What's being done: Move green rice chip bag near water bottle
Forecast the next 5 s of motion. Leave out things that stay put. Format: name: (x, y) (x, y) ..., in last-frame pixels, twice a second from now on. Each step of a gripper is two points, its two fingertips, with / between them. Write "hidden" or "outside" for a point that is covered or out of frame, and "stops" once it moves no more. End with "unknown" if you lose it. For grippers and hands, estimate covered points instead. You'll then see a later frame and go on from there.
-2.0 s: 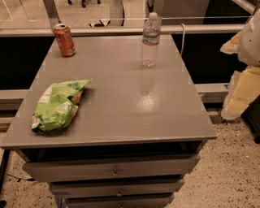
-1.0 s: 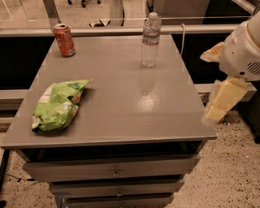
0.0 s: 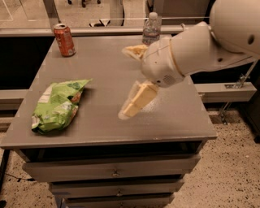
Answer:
green rice chip bag: (59, 106) (59, 106) (59, 106) (59, 106) (59, 106) (57, 104) (50, 100) stops
robot gripper: (123, 51)/(121, 117) (113, 51)/(115, 118) (102, 50)/(108, 119) (78, 58)/(95, 122) (65, 69)/(83, 124) (59, 80)/(72, 120) (57, 94)/(60, 106) (57, 97)/(59, 102) (55, 95)/(56, 100) (53, 88)/(56, 105) (52, 82)/(57, 110)

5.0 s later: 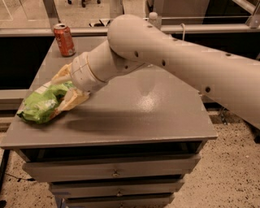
green rice chip bag: (48, 100) (48, 100) (48, 100) (48, 100) (47, 100) (47, 99) (51, 93) (73, 86) (89, 80) (101, 75) (114, 70)
robot gripper: (52, 82)/(57, 110) (51, 64)/(70, 123) (49, 63)/(67, 126) (45, 70)/(58, 127) (43, 80)/(51, 122) (44, 85)/(49, 115) (49, 82)/(52, 105) (73, 74)/(77, 96) (88, 67)/(94, 89) (100, 61)/(107, 82) (112, 56)/(120, 76)

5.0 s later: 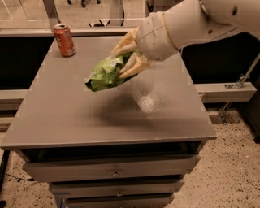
green rice chip bag: (114, 70) (140, 61) (151, 63) (156, 69) (161, 73) (166, 77) (167, 76) (169, 72) (171, 68) (173, 66) (173, 68)
robot gripper: (112, 56)/(120, 76) (138, 46)/(147, 68) (150, 49)/(158, 71) (155, 56)/(163, 78) (161, 61)/(168, 81) (167, 65)/(174, 85) (168, 65)/(174, 84) (170, 61)/(175, 79) (172, 57)/(176, 74) stops

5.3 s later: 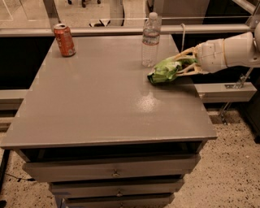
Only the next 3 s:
robot gripper: (174, 58)/(177, 75) (171, 50)/(176, 86) (173, 41)/(174, 91) (172, 41)/(175, 92) (178, 29)/(183, 83) (191, 8)/(198, 75) (232, 0)/(230, 73)

